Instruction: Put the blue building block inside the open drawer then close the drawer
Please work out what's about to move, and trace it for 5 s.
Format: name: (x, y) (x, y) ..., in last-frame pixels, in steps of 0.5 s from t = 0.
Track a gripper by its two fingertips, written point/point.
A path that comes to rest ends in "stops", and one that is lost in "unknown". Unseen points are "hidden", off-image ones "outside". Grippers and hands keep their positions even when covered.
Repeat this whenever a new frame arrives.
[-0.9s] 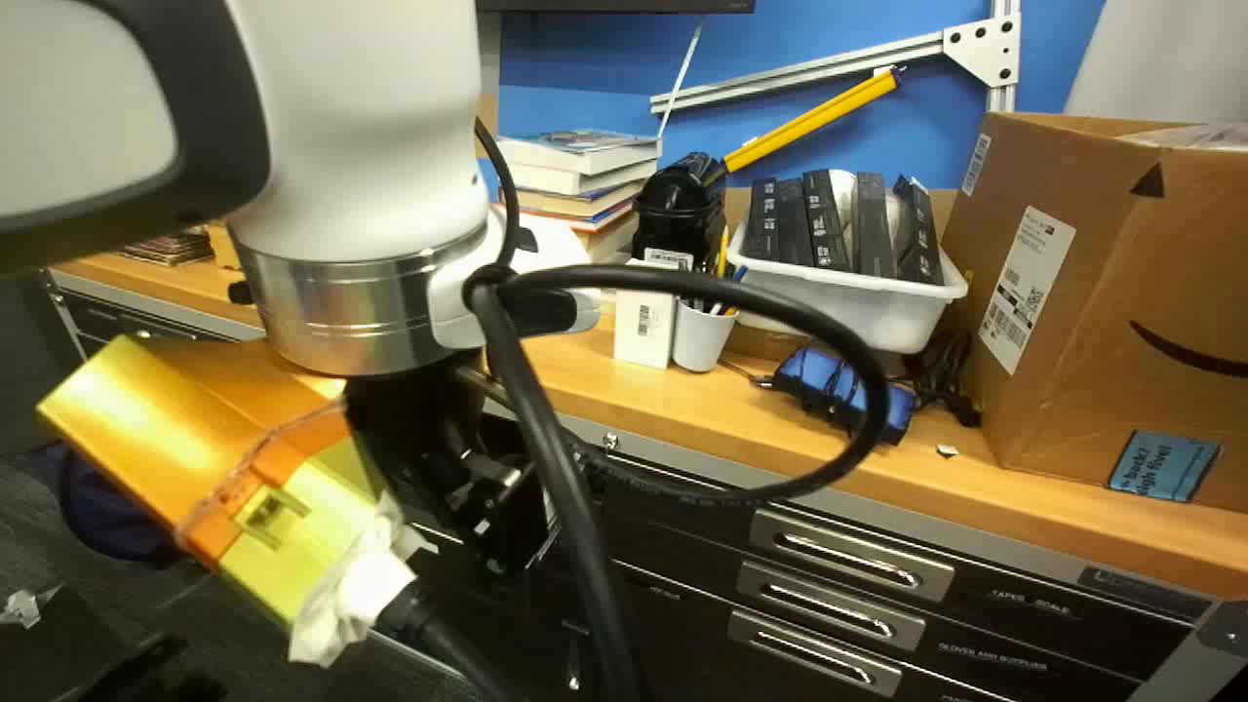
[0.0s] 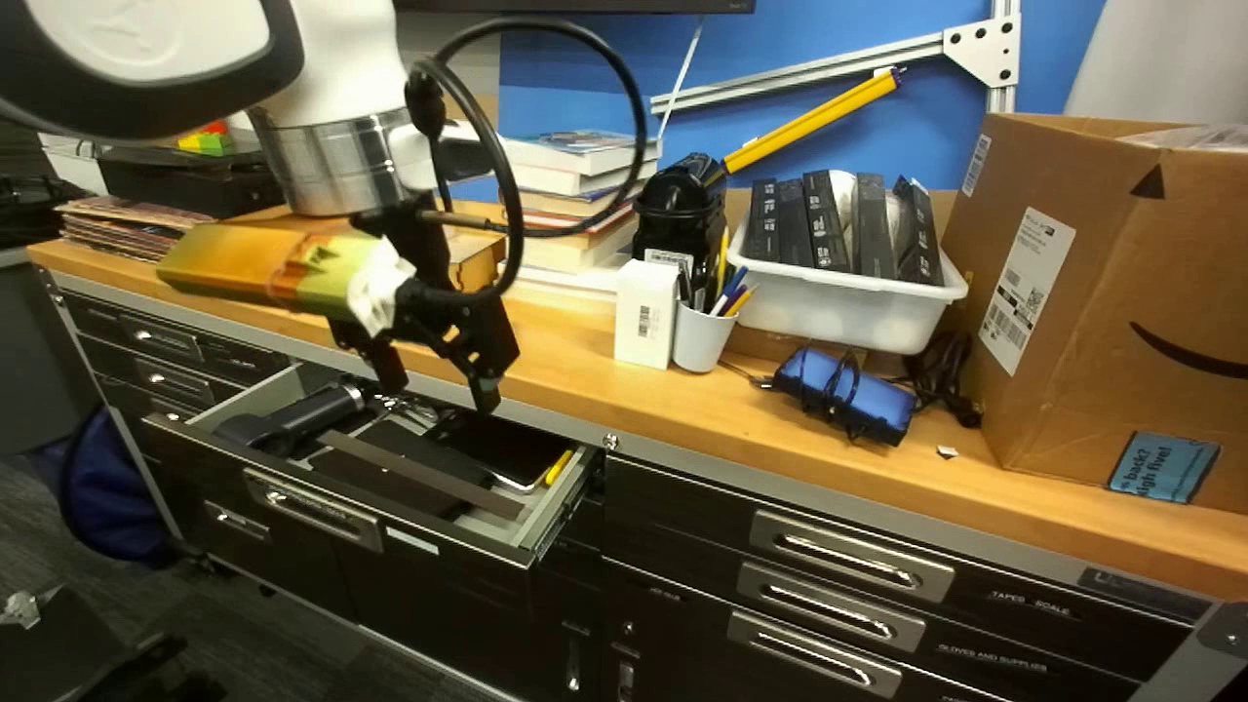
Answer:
blue building block: hidden hidden (415, 322) (415, 322) (415, 322) (420, 364) (425, 406) (421, 443) (410, 477) (400, 493) (381, 512)
black drawer with metal handle: (378, 472) (378, 472) (378, 472) (378, 472) (378, 472) (378, 472) (378, 472) (378, 472) (378, 472) (369, 480) (352, 493)
gripper: (488, 411)/(402, 394) (449, 349)/(380, 350) (411, 347)/(355, 346) (415, 319)/(371, 313) (438, 326)/(412, 322) (441, 328)/(426, 326) (452, 372)/(432, 371) (429, 474)/(407, 471) (430, 479)/(393, 473) (435, 506)/(375, 494) (408, 548)/(343, 528)

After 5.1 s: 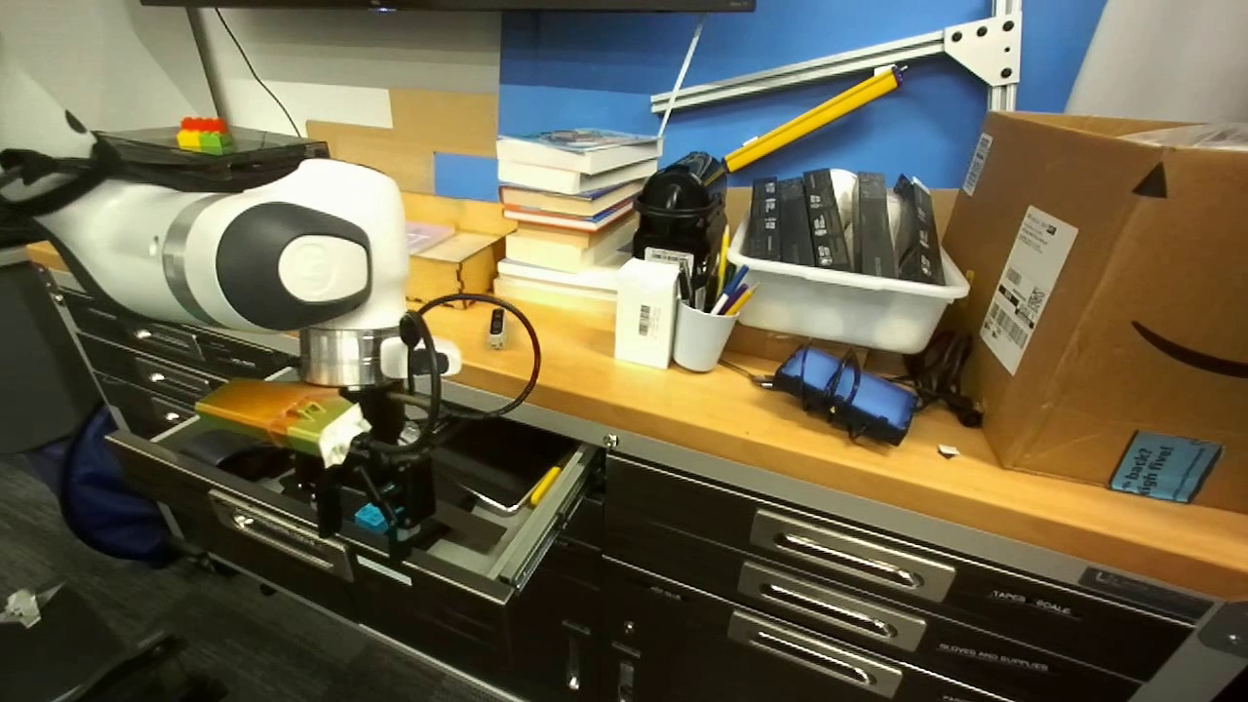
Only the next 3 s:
blue building block: (378, 515) (378, 516) (427, 468) (456, 439) hidden hidden hidden
black drawer with metal handle: (349, 495) (348, 497) (390, 460) (425, 431) (444, 414) (456, 404) (464, 396)
gripper: (400, 557)/(334, 535) (394, 591)/(329, 566) (430, 546)/(379, 525) (460, 490)/(415, 480) (460, 440)/(417, 435) (456, 426)/(415, 424) (451, 400)/(404, 398)

